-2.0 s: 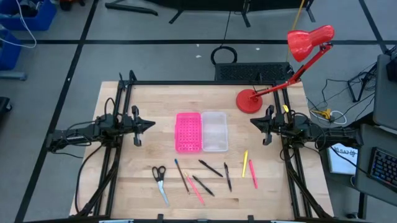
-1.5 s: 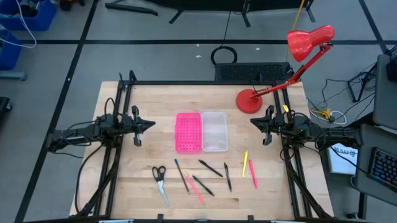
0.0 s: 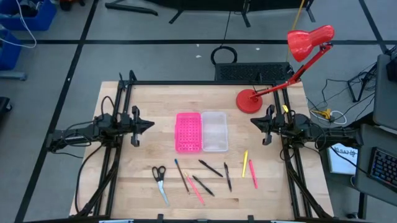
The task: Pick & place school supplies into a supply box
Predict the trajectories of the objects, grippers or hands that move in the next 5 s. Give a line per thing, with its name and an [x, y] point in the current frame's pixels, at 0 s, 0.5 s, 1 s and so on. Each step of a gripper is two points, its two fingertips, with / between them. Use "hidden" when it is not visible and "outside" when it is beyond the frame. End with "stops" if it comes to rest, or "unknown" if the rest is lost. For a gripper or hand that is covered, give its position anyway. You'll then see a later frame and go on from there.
pink highlighter: [253, 173] [253, 173] [253, 173] [253, 173] [253, 173] [253, 173] [253, 173] [251, 173] [252, 158] [230, 138] [221, 131]
robot's left gripper: [154, 123]/[154, 123] [152, 117]/[152, 118] stops
robot's right gripper: [250, 121]/[250, 121] [255, 106]/[255, 106] [243, 128]/[243, 128] [254, 159]/[256, 157] [255, 167]/[265, 163] [249, 175]/[257, 172] [252, 175]/[259, 173] [255, 174]/[256, 173] [249, 159]/[250, 158] [227, 139]/[228, 139] [217, 128]/[218, 127]

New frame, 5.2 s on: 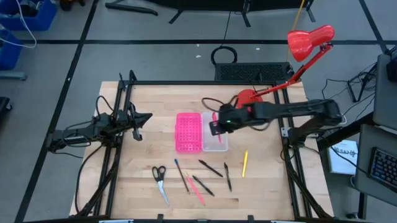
pink highlighter: [217, 128] [214, 128] [213, 129] [212, 131] stops
robot's right gripper: [214, 128]/[215, 128] [211, 131]/[212, 130] [209, 133]/[210, 133] [206, 132]/[210, 131] [206, 126]/[210, 124] [225, 136]/[228, 134] [236, 159]/[236, 159] [242, 175]/[242, 175] [238, 169]/[244, 169] [239, 168]/[247, 168] [245, 171]/[249, 170]

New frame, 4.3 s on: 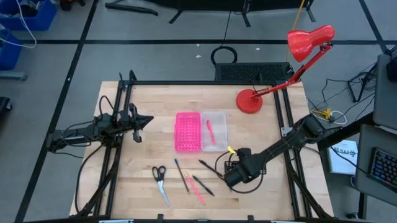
yellow highlighter: hidden hidden hidden hidden [244, 157] [236, 144] [226, 131] hidden hidden hidden [215, 129]
robot's right gripper: [238, 168]/[246, 168] [243, 170]/[249, 170] [246, 171]/[246, 171] [244, 165]/[245, 165] [245, 164]/[246, 164] [239, 156]/[240, 156] [217, 132]/[218, 132] [214, 134]/[214, 134] [215, 136]/[216, 136] [214, 136]/[217, 135] [211, 126]/[214, 124]

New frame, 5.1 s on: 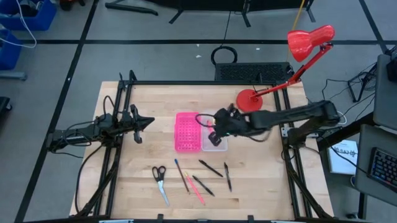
robot's left gripper: [154, 118]/[154, 119] [155, 118]/[155, 119] [154, 118]/[154, 118] [158, 129]/[157, 129] [167, 123]/[167, 124] [176, 131]/[176, 131] [170, 144]/[170, 144] [161, 161]/[161, 161] [161, 172]/[161, 173] [160, 176]/[167, 175] [159, 172]/[165, 170]
robot's right gripper: [211, 125]/[213, 122] [227, 125]/[227, 125] [232, 130]/[232, 130] [236, 137]/[236, 137] [239, 146]/[239, 146] [246, 146]/[246, 146] [250, 143]/[250, 143] [249, 144]/[249, 144] [249, 144]/[249, 144] [247, 146]/[247, 146] [245, 138]/[245, 138]

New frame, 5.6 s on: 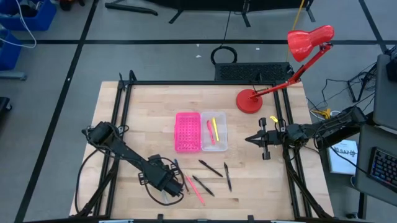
black-handled scissors: [160, 184] [156, 181] [155, 181] [161, 176] [176, 162] [194, 145] [212, 128] [211, 128] [211, 128] [213, 129] [214, 129]
robot's left gripper: [157, 172]/[162, 171] [155, 170]/[160, 169] [157, 168]/[160, 168] [163, 161]/[165, 161] [190, 135]/[193, 135] [219, 117]/[222, 118] [217, 117]/[219, 118] [215, 120]/[217, 120] [213, 115]/[215, 116] [212, 118]/[219, 120] [206, 118]/[213, 123]

